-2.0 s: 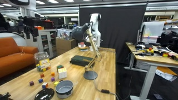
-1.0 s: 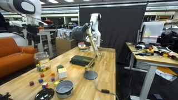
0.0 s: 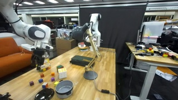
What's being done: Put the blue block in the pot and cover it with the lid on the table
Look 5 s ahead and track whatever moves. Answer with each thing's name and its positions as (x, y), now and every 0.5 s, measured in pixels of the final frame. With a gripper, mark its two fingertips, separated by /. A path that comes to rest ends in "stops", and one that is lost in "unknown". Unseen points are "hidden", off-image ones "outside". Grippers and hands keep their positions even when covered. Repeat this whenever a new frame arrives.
blue block: (41, 81) (41, 81) (41, 81) (41, 81) (41, 81) (41, 81) (41, 81) (40, 80) (40, 76) (41, 72) (49, 70)
gripper: (38, 70)/(33, 66) (38, 71)/(33, 68) (38, 79)/(32, 75) (40, 80)/(34, 76) (43, 81)/(36, 77) (43, 82)/(36, 79) (42, 81)/(37, 79) (40, 82)/(38, 81) (40, 80)/(38, 79) (41, 73)/(39, 72) (49, 72)/(48, 70)

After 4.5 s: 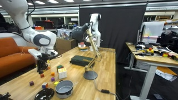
blue block: (41, 72) (49, 70) (51, 70) (62, 70) (65, 76) (68, 82) (68, 86) (68, 89) stops
gripper: (40, 74)/(39, 72) (49, 72)/(48, 70) (49, 72)/(48, 70) (61, 72)/(61, 70) (65, 82)/(65, 79) (67, 85)/(68, 82) (65, 87)/(66, 85) (63, 90)/(66, 82) (63, 83)/(66, 75) (53, 82)/(57, 75) (49, 82)/(53, 74)

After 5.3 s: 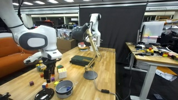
black pot lid: (44, 94) (44, 94) (44, 94) (44, 94) (44, 95) (44, 95) (44, 95) (42, 92) (50, 85) (57, 79) (61, 75)
gripper: (49, 82)/(53, 75) (44, 92)/(48, 84) (45, 94)/(48, 86) (44, 96)/(47, 87) (41, 98)/(44, 89) (42, 97)/(44, 92) (42, 96)/(44, 93) (37, 90)/(39, 87) (45, 78)/(47, 76) (59, 74)/(61, 72) (59, 74)/(60, 72)

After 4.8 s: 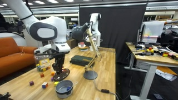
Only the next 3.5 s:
black pot lid: (61, 75) (61, 76) (64, 78) (66, 81) (66, 84) (64, 86) stops
gripper: (59, 74)/(60, 72) (59, 75)/(60, 73) (61, 78)/(63, 75) (64, 81)/(65, 78) (64, 83)/(65, 80) (62, 85)/(63, 82) (63, 84)/(65, 79) (60, 82)/(62, 75)

